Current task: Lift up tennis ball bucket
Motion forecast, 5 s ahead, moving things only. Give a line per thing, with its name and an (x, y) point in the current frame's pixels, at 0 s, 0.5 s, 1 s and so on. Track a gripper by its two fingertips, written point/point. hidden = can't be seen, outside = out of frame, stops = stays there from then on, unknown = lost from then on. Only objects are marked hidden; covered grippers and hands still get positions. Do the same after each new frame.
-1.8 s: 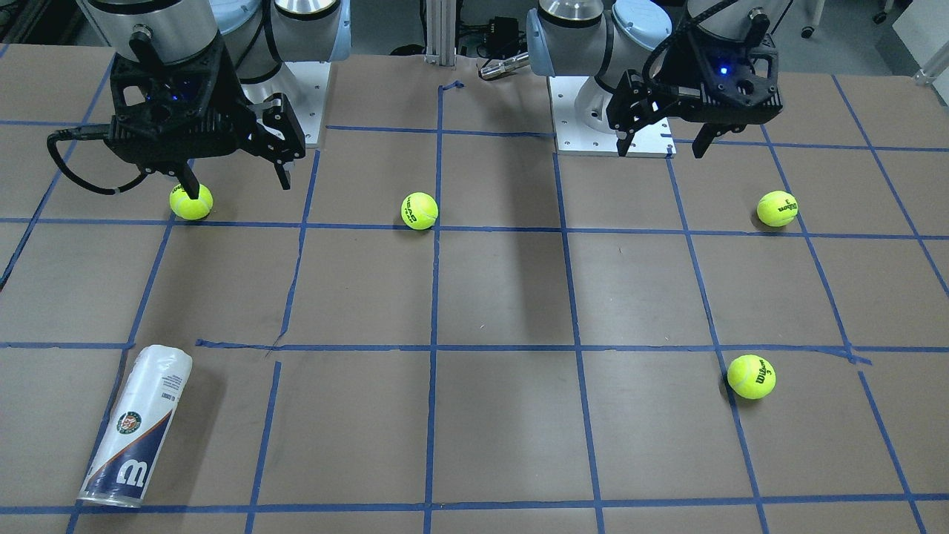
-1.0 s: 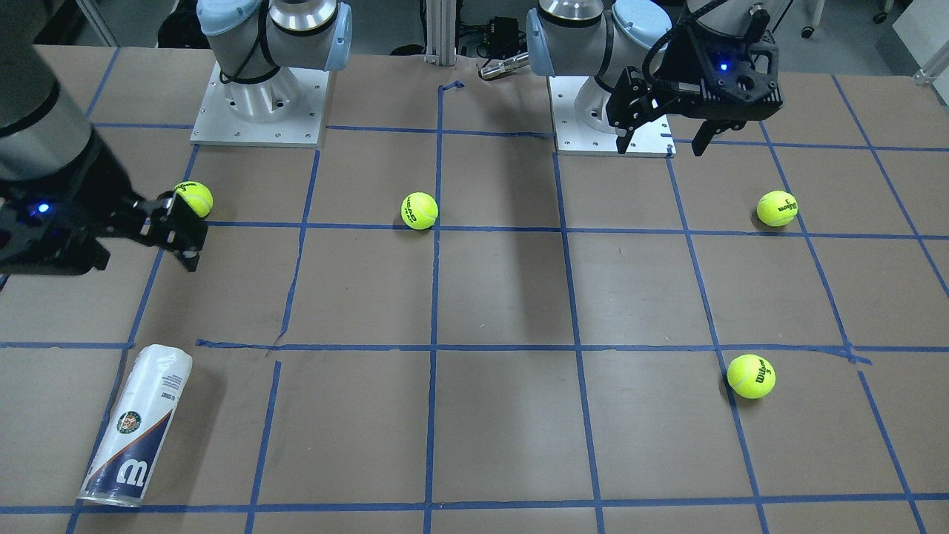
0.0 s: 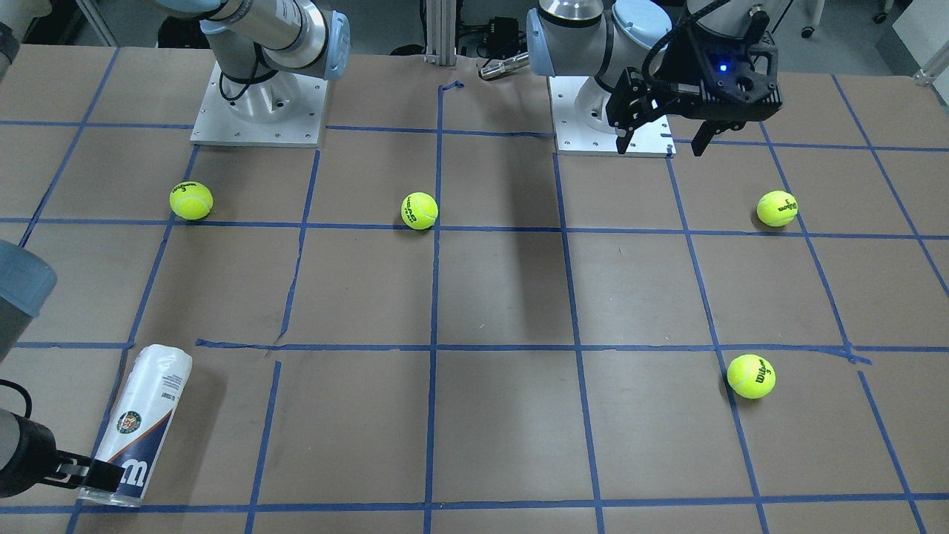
white and blue tennis ball can: (138, 424) (141, 423) (144, 422) (146, 421) (159, 413) (189, 391) (219, 369) (310, 364) (407, 361) (432, 369) (446, 369)
robot's left gripper: (691, 153)/(622, 152) (691, 153)/(623, 152) (691, 153)/(623, 151) (693, 153)/(624, 152) (693, 153)/(624, 152) (694, 153)/(625, 152) (712, 156)/(643, 156) (735, 158)/(667, 161) (744, 160)/(678, 163) (778, 168)/(715, 173) (783, 168)/(721, 173)
robot's right gripper: (113, 482)/(44, 470) (138, 487)/(76, 475) (137, 501)/(77, 486) (135, 509)/(79, 489) (138, 506)/(84, 487) (139, 497)/(86, 486) (272, 432)/(215, 440) (422, 380)/(377, 407) (490, 360)/(473, 403) (509, 348)/(511, 391) (515, 339)/(519, 385)

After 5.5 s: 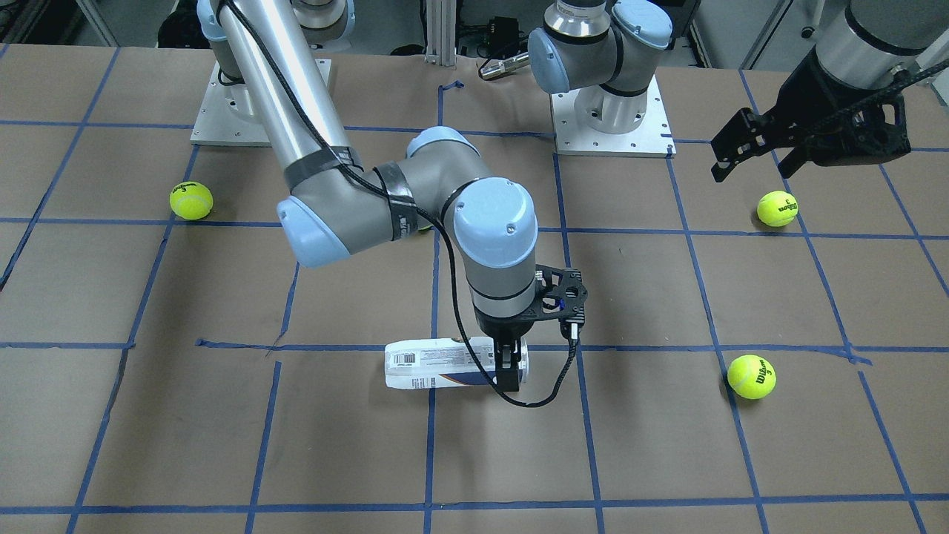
white and blue tennis ball can: (455, 363) (455, 363) (455, 363) (455, 363) (455, 363) (455, 363) (451, 365) (464, 376) (508, 399) (534, 405) (561, 411)
robot's left gripper: (777, 174)/(716, 178) (747, 212)/(686, 216) (652, 277)/(602, 273) (579, 316)/(536, 309) (550, 342)/(510, 334) (524, 350)/(486, 341) (506, 355)/(476, 347) (491, 369)/(484, 369) (523, 381)/(519, 381) (579, 378)/(575, 377) (562, 389)/(558, 388)
robot's right gripper: (509, 322)/(509, 376) (421, 265)/(399, 326) (305, 184)/(245, 239) (278, 153)/(191, 185) (263, 139)/(175, 142) (254, 163)/(169, 158) stops

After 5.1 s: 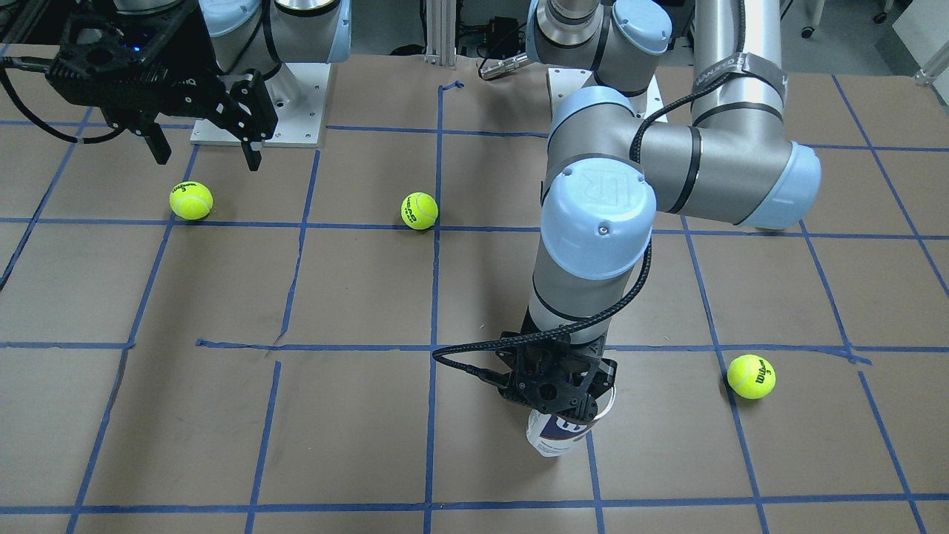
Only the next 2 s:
white and blue tennis ball can: (568, 412) (557, 408) (550, 405) stops
robot's left gripper: (552, 391)/(548, 390) (531, 388)/(527, 387) (530, 386)/(501, 377) (556, 361)/(488, 340) (605, 305)/(527, 288)

